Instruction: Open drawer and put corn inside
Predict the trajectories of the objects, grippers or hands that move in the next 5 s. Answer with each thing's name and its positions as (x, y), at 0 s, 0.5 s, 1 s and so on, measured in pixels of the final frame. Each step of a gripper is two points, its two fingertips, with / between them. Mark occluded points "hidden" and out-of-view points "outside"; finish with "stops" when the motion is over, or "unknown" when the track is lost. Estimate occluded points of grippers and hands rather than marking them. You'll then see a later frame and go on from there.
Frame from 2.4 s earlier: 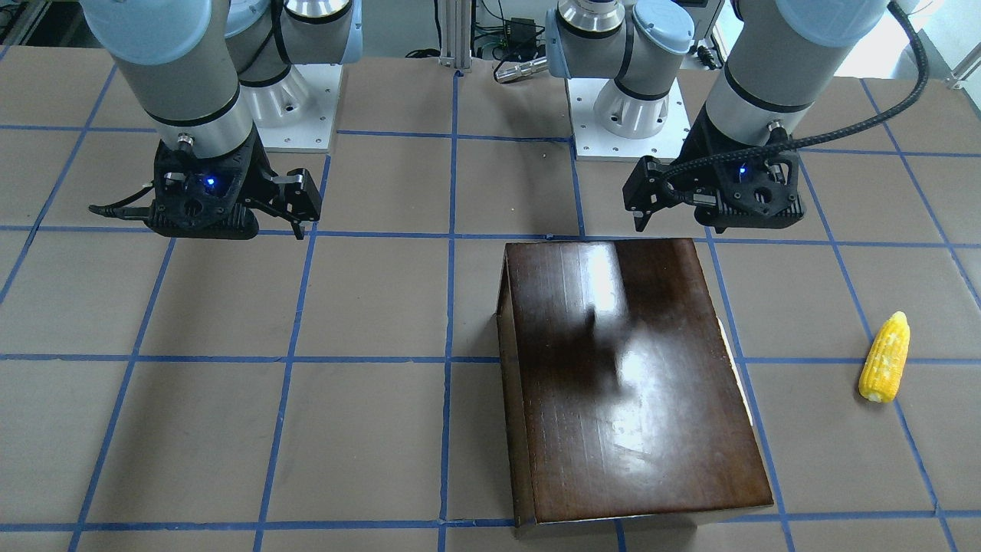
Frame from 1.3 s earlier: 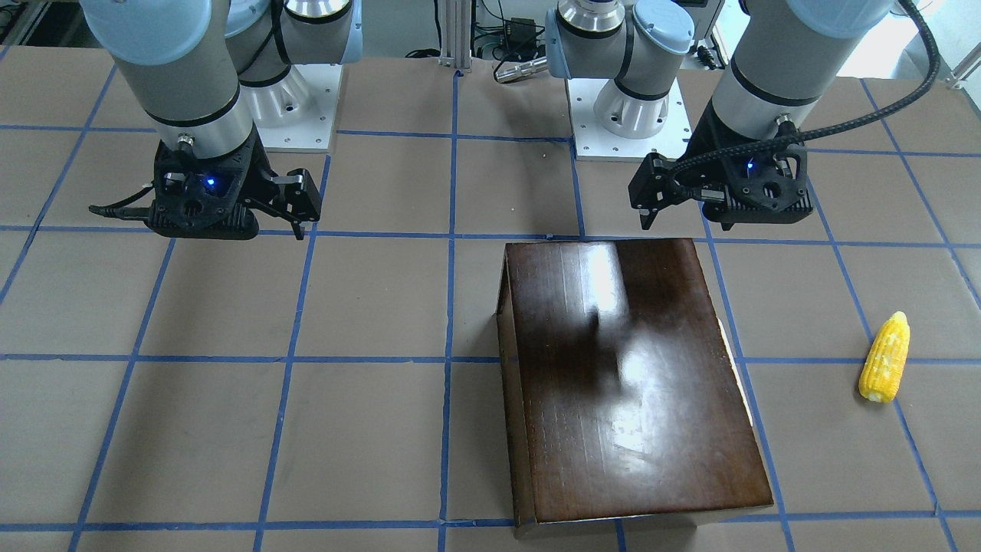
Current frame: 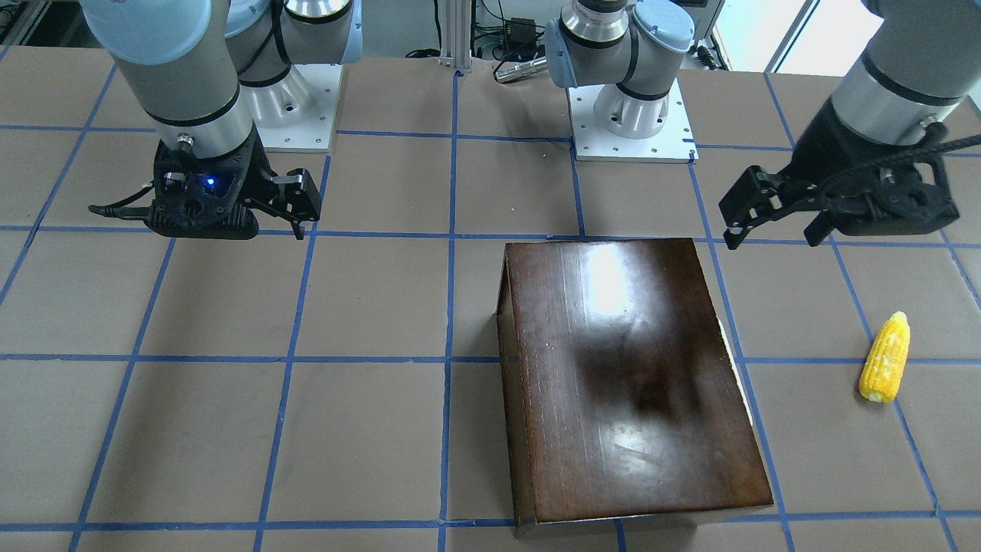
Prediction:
wooden drawer with white handle: (625, 370) (625, 370) (625, 370) (625, 370) (625, 370) (625, 370) (625, 370) (625, 370) (627, 370) (632, 370) (648, 370)
robot's left gripper: (799, 242)/(726, 245) (878, 289)/(808, 288) (865, 352)/(806, 346) (811, 378)/(762, 370) (788, 383)/(742, 373) (774, 388)/(730, 377) (759, 388)/(718, 377) (750, 388)/(710, 377) (754, 391)/(714, 380) (760, 393)/(719, 378) (777, 393)/(734, 377)

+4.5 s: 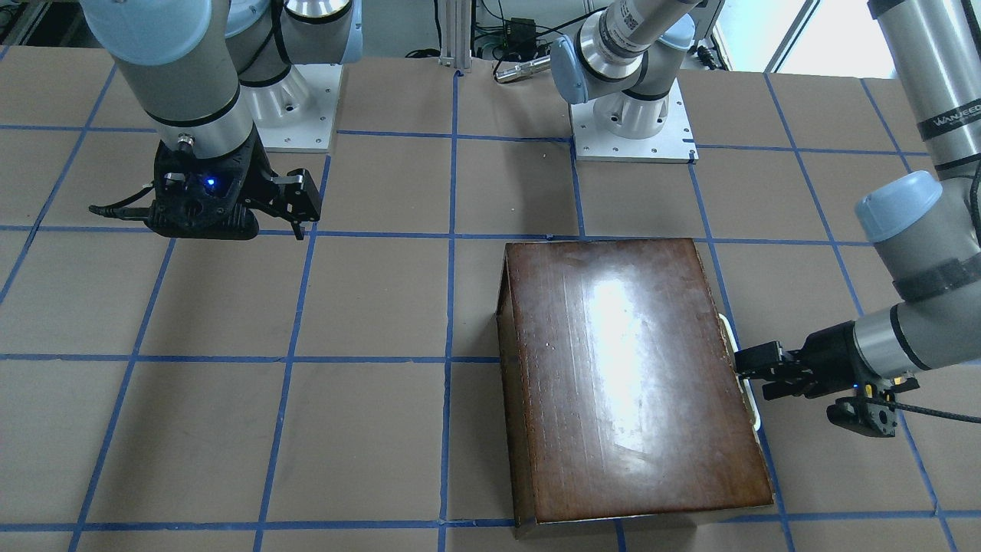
wooden drawer with white handle: (632, 370) (648, 370) (663, 370) (679, 370) (694, 370) (704, 370) (715, 370) (722, 370) stops
robot's left gripper: (760, 393)/(719, 378) (777, 393)/(734, 377) (797, 395)/(754, 379) (812, 396)/(768, 380) (825, 396)/(782, 378) (838, 398)/(795, 379) (854, 398)/(811, 378) (865, 399)/(822, 378) (888, 392)/(843, 370) (949, 376)/(896, 356) (964, 369)/(911, 341)

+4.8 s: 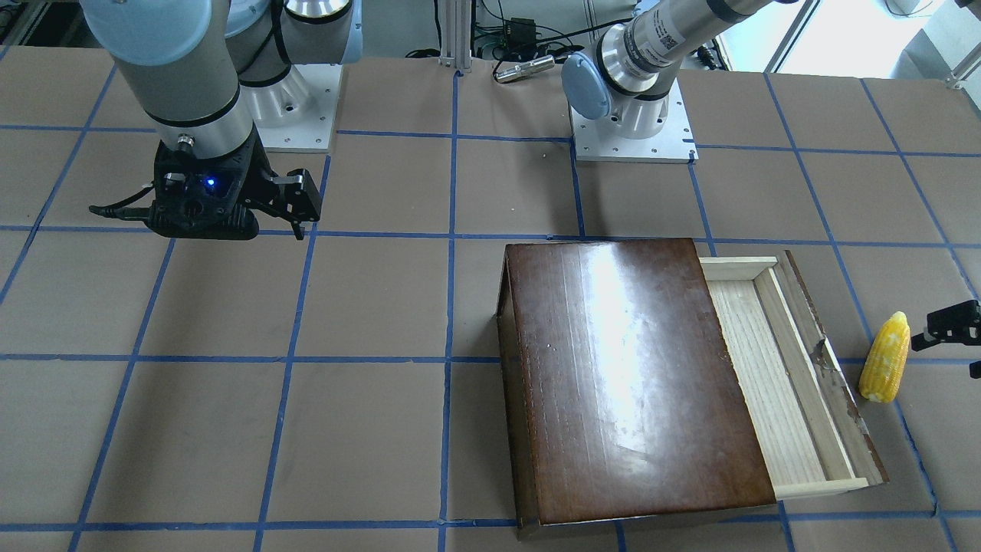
yellow corn cob: (884, 359) (884, 359) (884, 359) (904, 359) (930, 359) (957, 359) (953, 353) (934, 344) (873, 355) (834, 361) (799, 365)
robot's left gripper: (966, 371)/(912, 346) (950, 374)/(897, 342) (920, 369)/(873, 335) (902, 367)/(869, 343) (906, 362)/(885, 348) (960, 364)/(934, 352) (976, 341)/(956, 335) (928, 336)/(906, 332) (857, 348)/(837, 346) (813, 350)/(794, 348) (777, 358)/(760, 357)

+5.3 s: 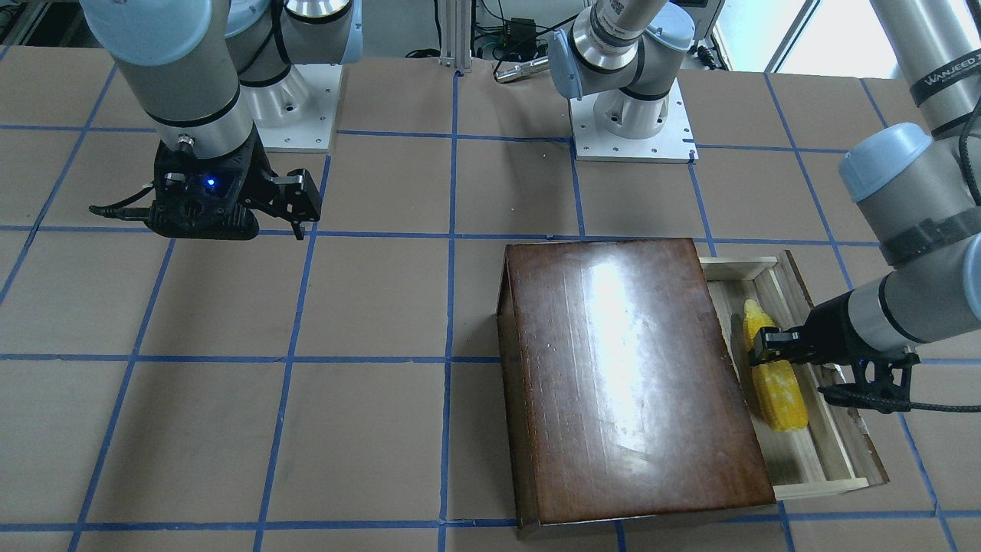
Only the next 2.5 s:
robot's left gripper: (767, 361)/(750, 360) (770, 362)/(741, 359) (801, 359)/(743, 353) (811, 335)/(745, 327) (739, 312)/(667, 305) (675, 270)/(601, 262)

